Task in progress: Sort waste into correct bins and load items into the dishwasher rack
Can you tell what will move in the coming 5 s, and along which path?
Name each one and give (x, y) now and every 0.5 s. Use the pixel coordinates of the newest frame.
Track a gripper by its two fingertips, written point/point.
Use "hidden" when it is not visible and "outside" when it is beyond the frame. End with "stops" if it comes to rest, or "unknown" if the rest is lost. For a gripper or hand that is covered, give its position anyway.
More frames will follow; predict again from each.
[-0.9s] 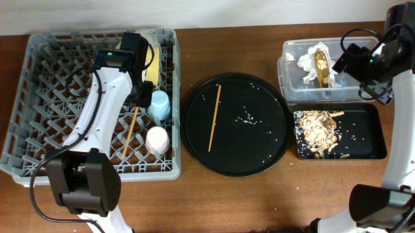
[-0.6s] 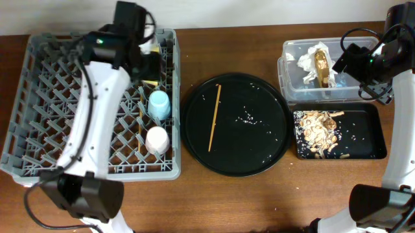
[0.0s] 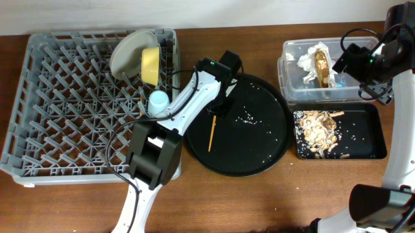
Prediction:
wooden chopstick: (215, 118) (213, 118) (178, 61) (136, 109) (133, 116) (130, 121) stops
robot's left gripper: (210, 109)/(223, 115) (216, 114)/(216, 114) (183, 44)/(183, 44) (135, 98)/(136, 98) (111, 77)/(143, 76) (91, 76)/(133, 74) (91, 76)/(133, 74) (91, 76)/(133, 74) (91, 76)/(133, 74) (92, 82)/(134, 80) (80, 127)/(120, 122)
robot's right gripper: (338, 69)/(369, 91) (338, 69)/(369, 91) (338, 69)/(369, 90) (338, 69)/(369, 91) (338, 69)/(369, 91) (337, 68)/(369, 90) (315, 41)/(356, 51) (304, 131)/(336, 137) (290, 140)/(322, 140) stops

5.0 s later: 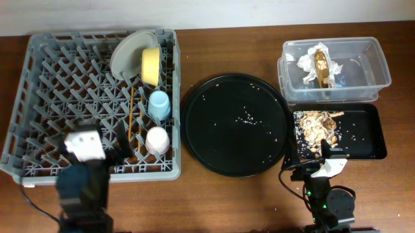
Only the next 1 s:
robot's left gripper: (80, 127)/(120, 122) (94, 151)/(130, 148) (94, 151)/(130, 148)

